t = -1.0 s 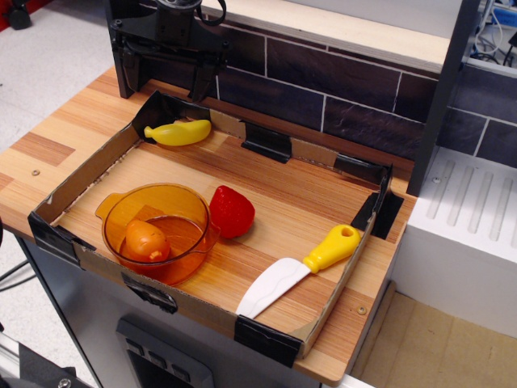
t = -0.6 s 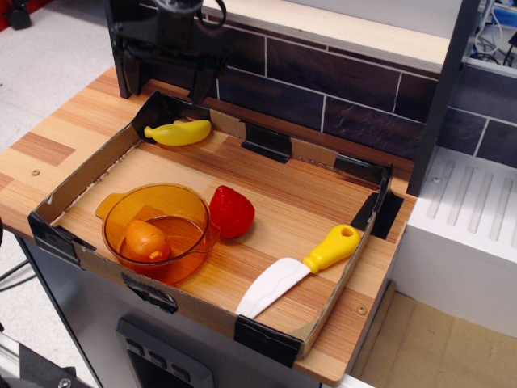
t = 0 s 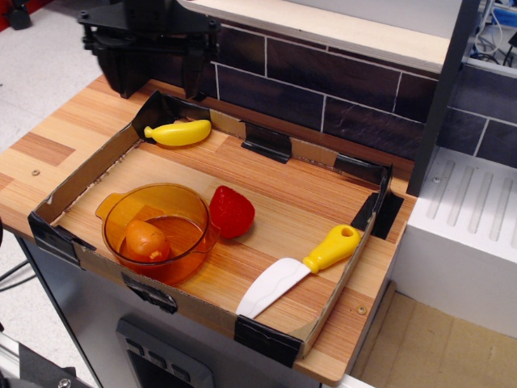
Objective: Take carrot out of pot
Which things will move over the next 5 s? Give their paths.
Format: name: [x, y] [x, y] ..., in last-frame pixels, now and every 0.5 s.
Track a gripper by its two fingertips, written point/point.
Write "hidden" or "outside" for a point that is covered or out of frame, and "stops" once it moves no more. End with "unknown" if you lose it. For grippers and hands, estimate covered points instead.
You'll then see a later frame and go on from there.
orange toy carrot: [147, 242] [147, 242] [147, 242] [147, 242] [147, 242] [147, 241] [153, 239] [146, 212] [144, 114] [149, 132] [154, 151]
black robot gripper: [118, 91]/[191, 97] [124, 152]/[199, 149] [130, 213]/[206, 200] [126, 238]/[202, 225] [122, 252]/[197, 239] [120, 253]/[188, 240] [127, 249]/[176, 238] [119, 217]/[168, 205] [117, 124]/[162, 108] [126, 140]/[168, 125] [132, 157]/[170, 145]

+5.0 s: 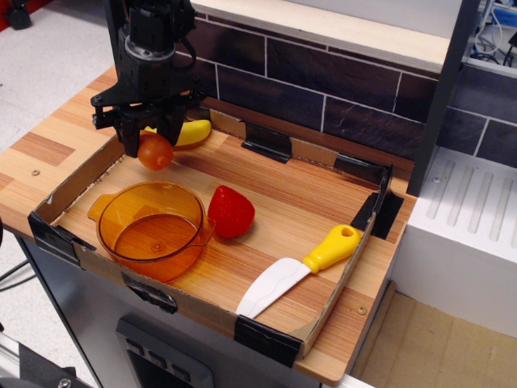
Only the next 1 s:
orange toy carrot: [154, 151] [155, 159] [157, 162]
black robot gripper: [132, 157]/[170, 145] [125, 166]/[174, 155] [122, 170]/[178, 159]

